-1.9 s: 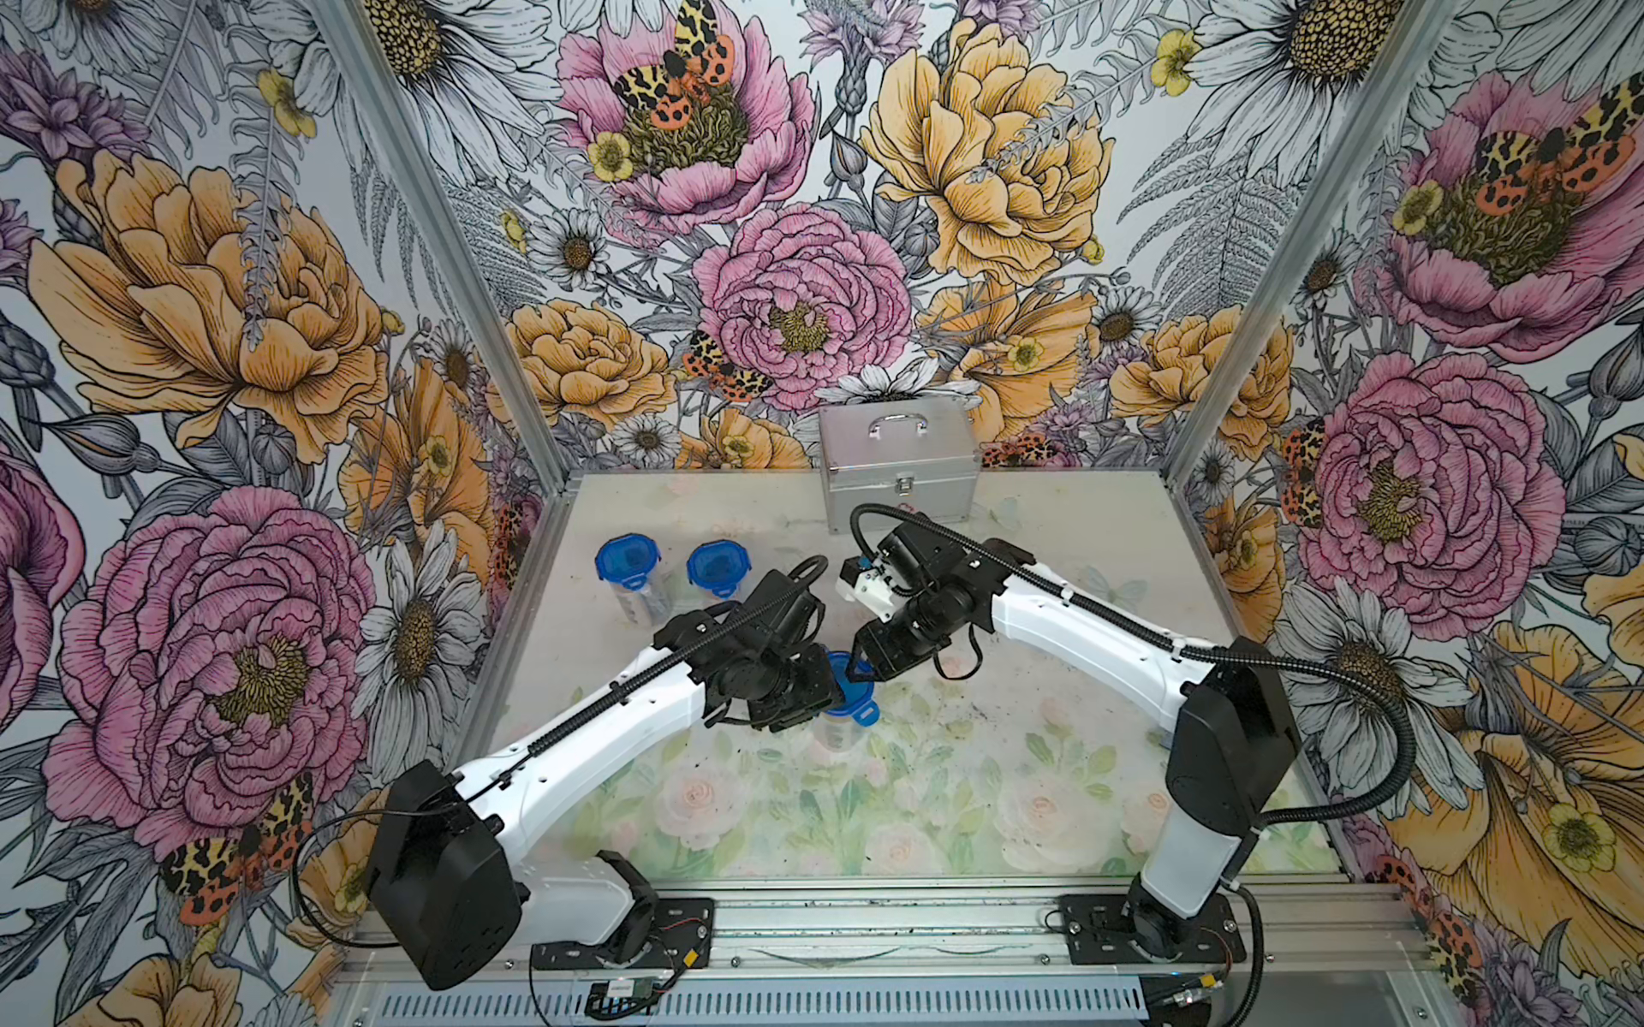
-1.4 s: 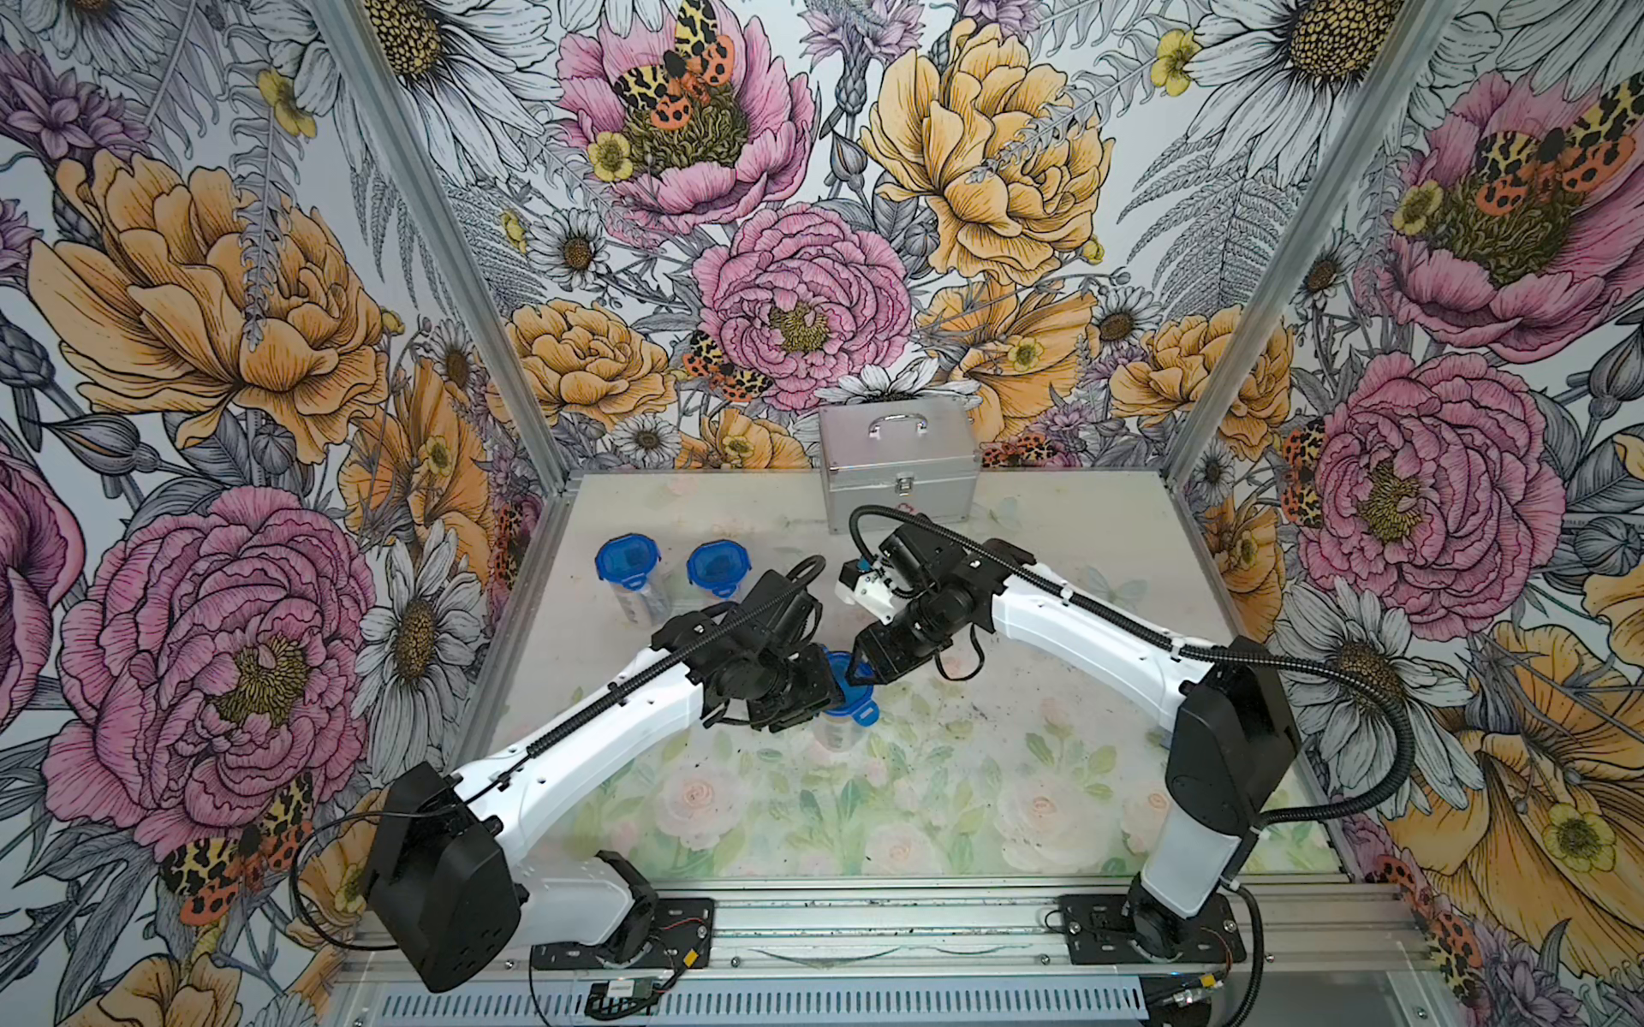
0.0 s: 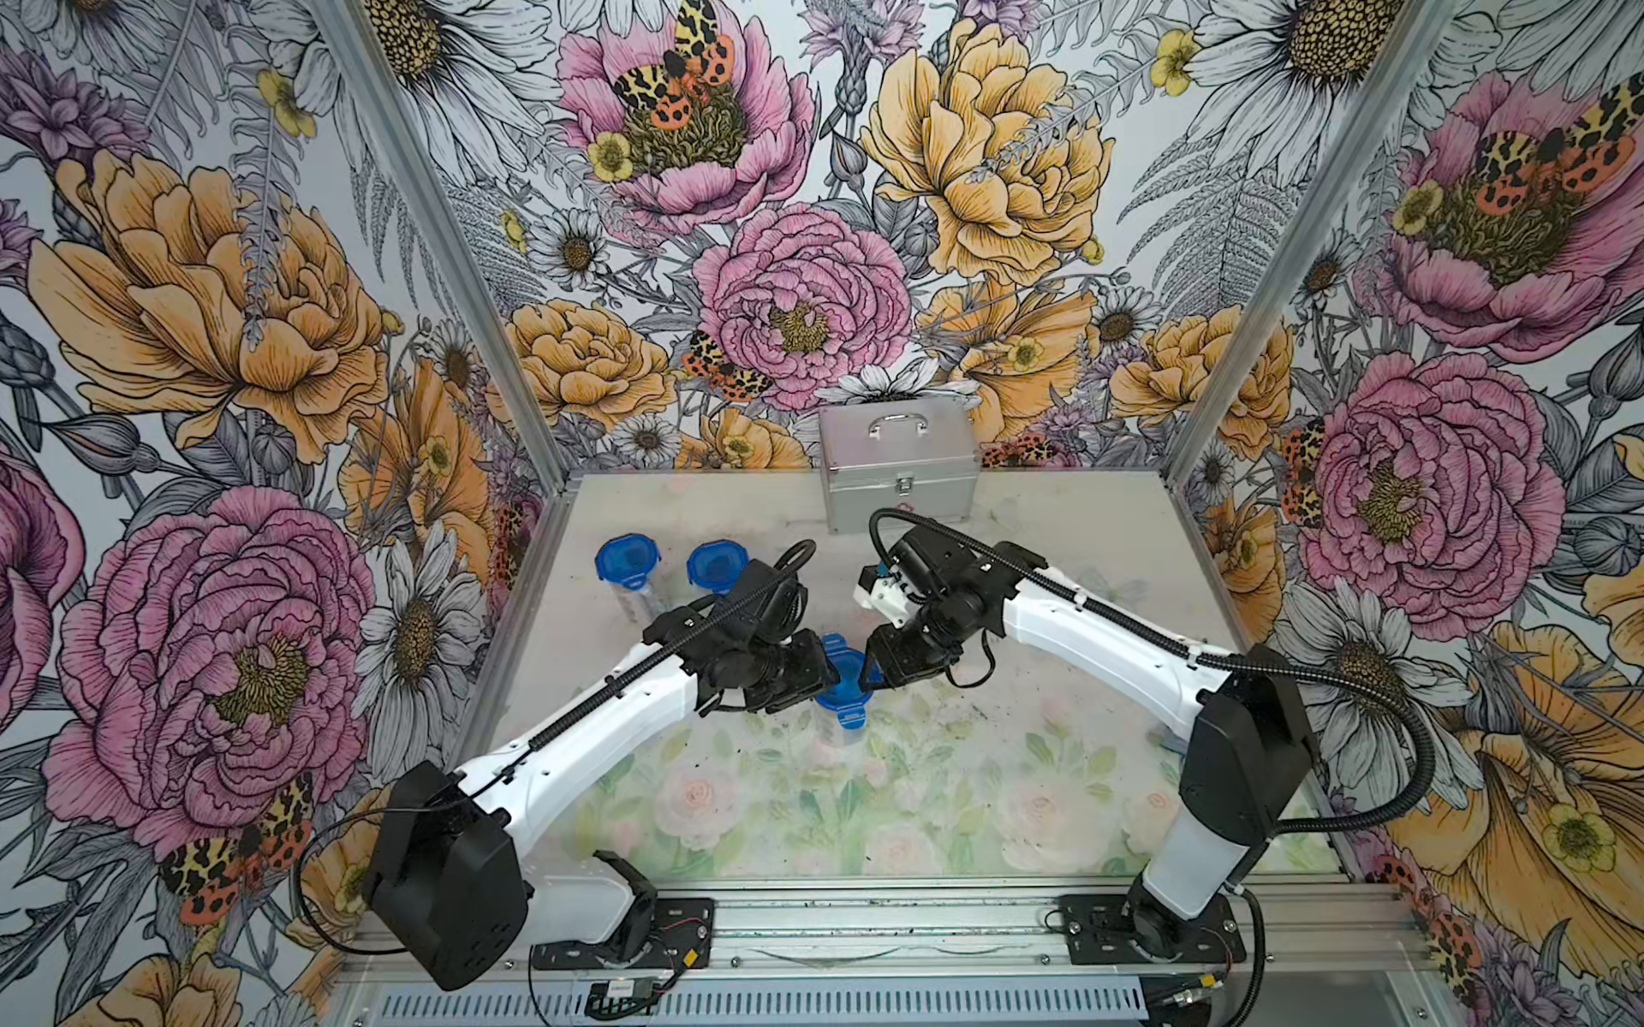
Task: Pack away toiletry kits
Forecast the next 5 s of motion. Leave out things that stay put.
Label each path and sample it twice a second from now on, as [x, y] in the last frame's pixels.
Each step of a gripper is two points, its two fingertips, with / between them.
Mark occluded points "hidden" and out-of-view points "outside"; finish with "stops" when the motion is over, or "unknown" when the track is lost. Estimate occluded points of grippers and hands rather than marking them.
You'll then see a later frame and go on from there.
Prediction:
robot's left gripper: [809, 691]/[837, 679] [809, 692]/[837, 680] [807, 690]/[835, 677] [806, 689]/[834, 677] [809, 691]/[836, 677] [810, 690]/[832, 676] [796, 705]/[828, 685] [778, 648]/[802, 635] [791, 646]/[800, 643] [801, 668]/[811, 666] [788, 651]/[807, 646]
robot's right gripper: [862, 685]/[884, 679] [857, 687]/[878, 680] [852, 688]/[871, 683] [849, 684]/[867, 682] [846, 683]/[865, 682] [844, 679]/[865, 678] [827, 668]/[859, 661] [849, 683]/[885, 669] [852, 709]/[890, 698] [871, 704]/[910, 696] [885, 695]/[924, 691]

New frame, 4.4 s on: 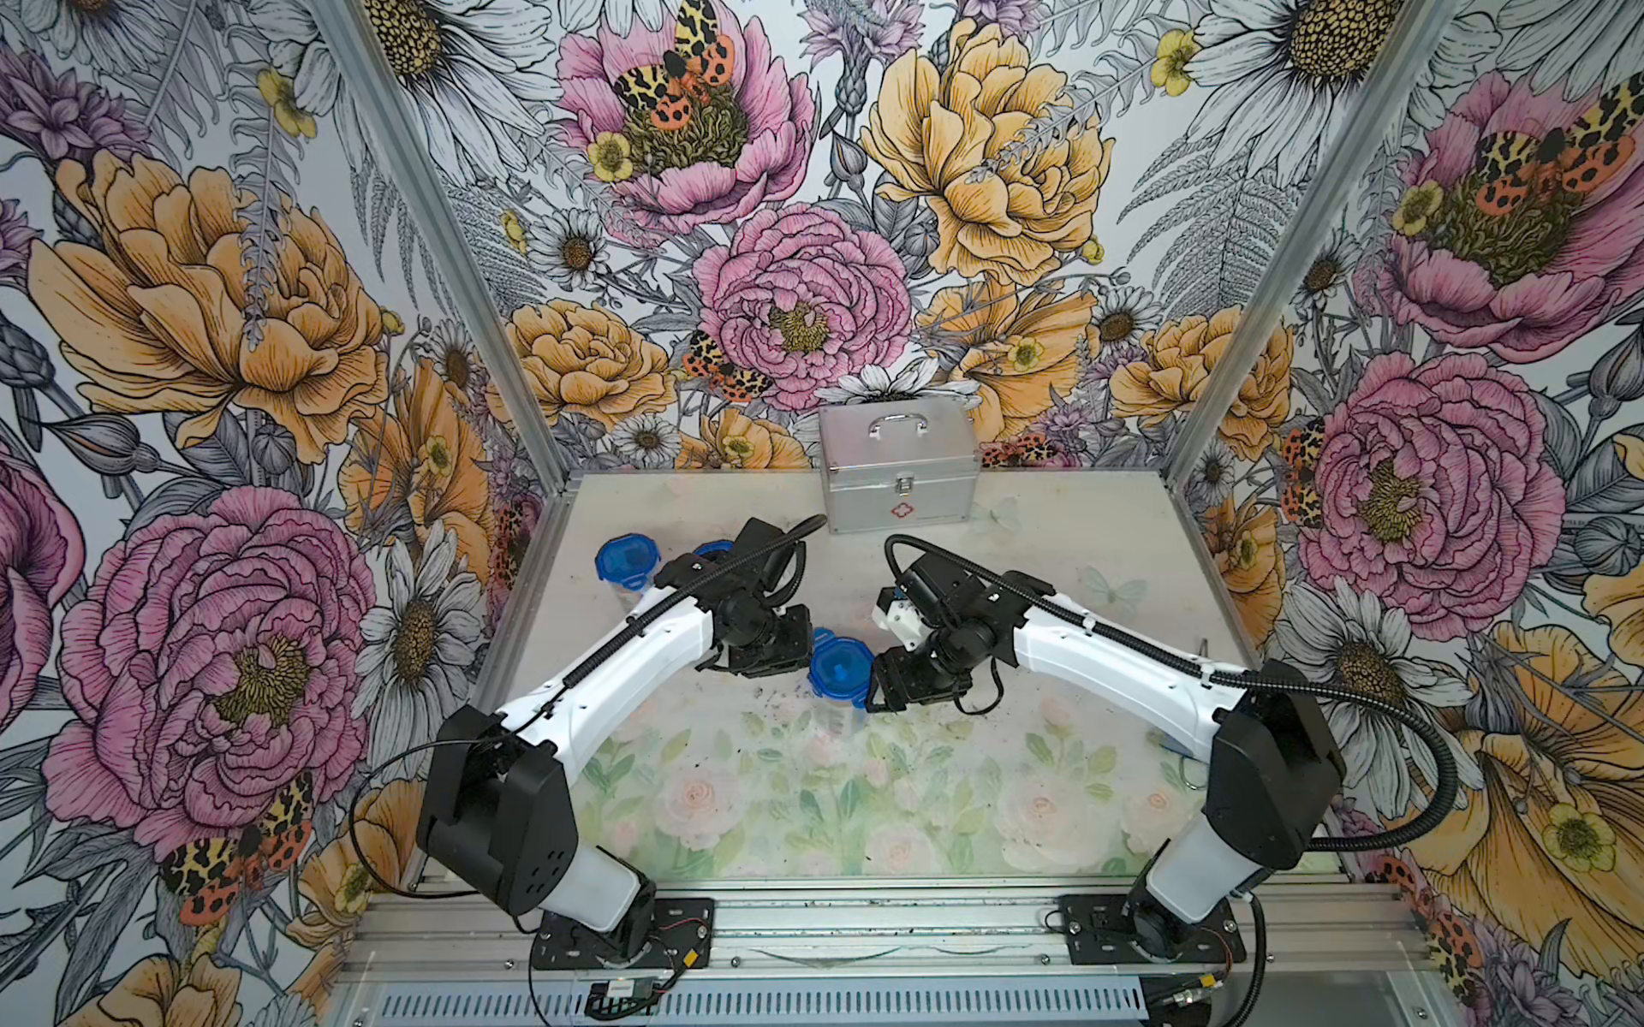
robot's left gripper: [799, 665]/[809, 663] [789, 664]/[804, 660] [804, 628]/[837, 624] [806, 649]/[844, 644] [810, 659]/[850, 653] [807, 623]/[845, 618] [813, 623]/[850, 620] [816, 637]/[853, 634] [825, 641]/[861, 635] [825, 649]/[863, 640] [786, 638]/[848, 624]
robot's right gripper: [868, 706]/[908, 698] [884, 696]/[924, 691] [889, 690]/[928, 687] [891, 688]/[930, 685] [888, 683]/[927, 680] [895, 698]/[935, 694] [884, 689]/[924, 685] [880, 680]/[920, 678] [881, 679]/[920, 677] [882, 674]/[921, 672] [887, 662]/[944, 661]

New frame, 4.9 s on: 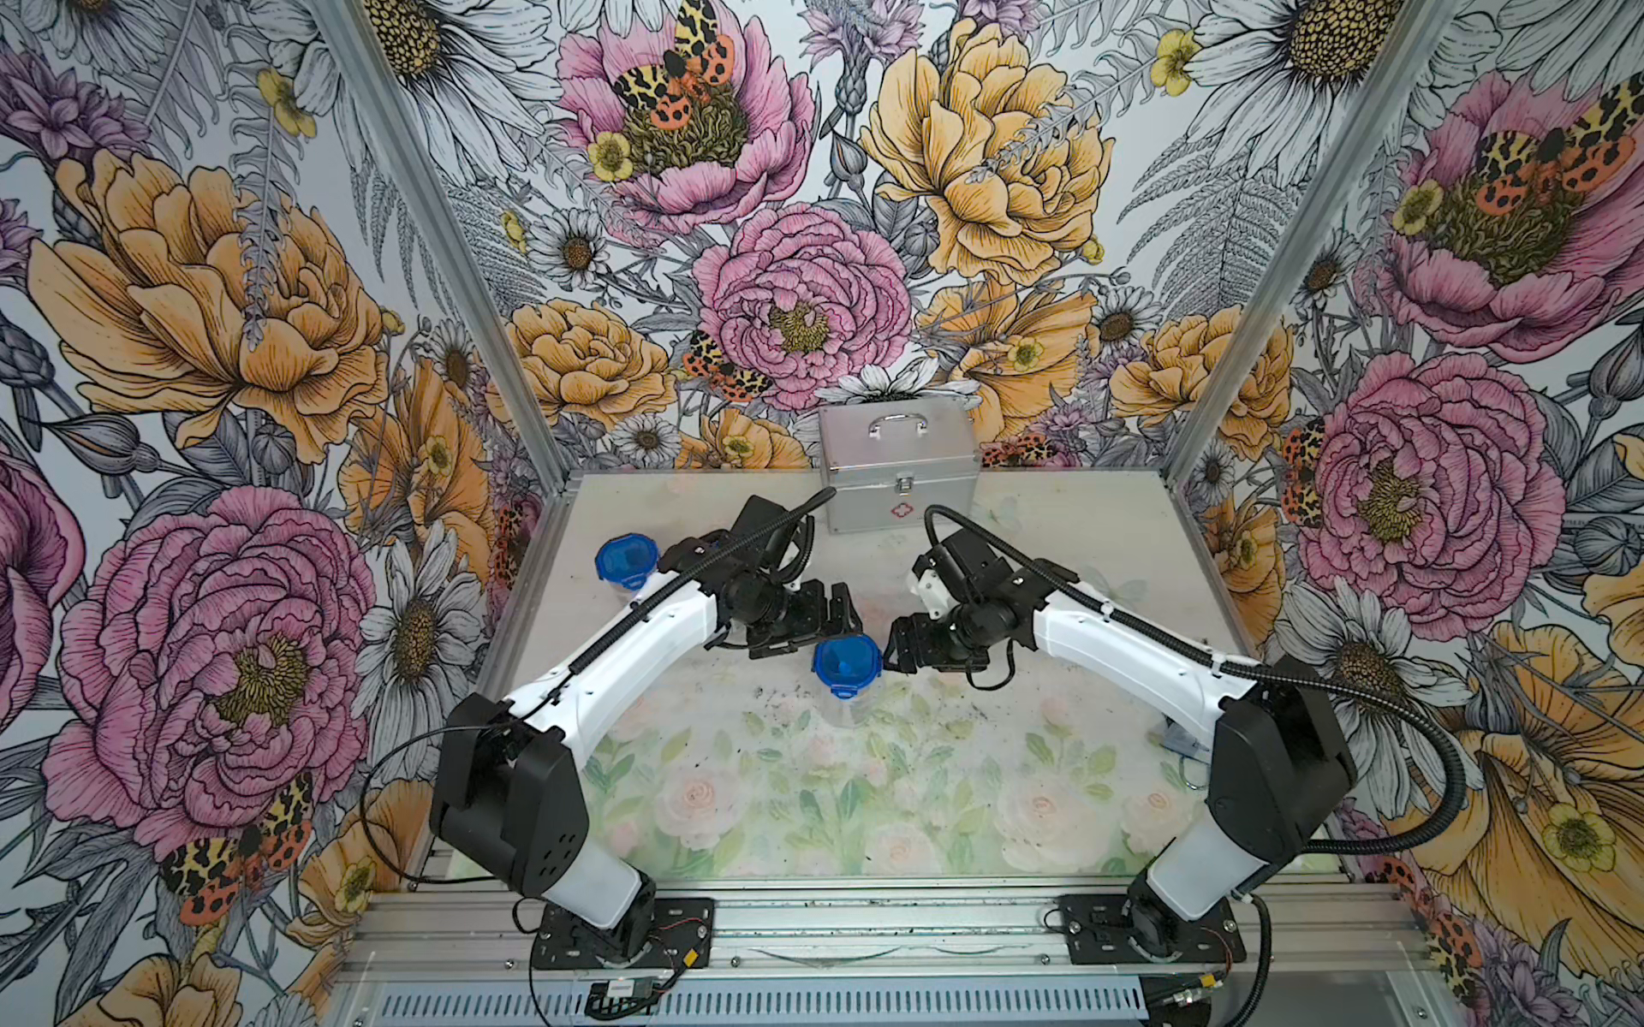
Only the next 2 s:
robot's left gripper: [799, 645]/[860, 629] [659, 653]/[728, 632] [593, 666]/[663, 644] [599, 619]/[663, 603] [608, 603]/[673, 591]
robot's right gripper: [884, 664]/[930, 663] [979, 629]/[1050, 625] [1068, 651]/[1140, 653] [1065, 608]/[1131, 612] [1070, 600]/[1136, 606]

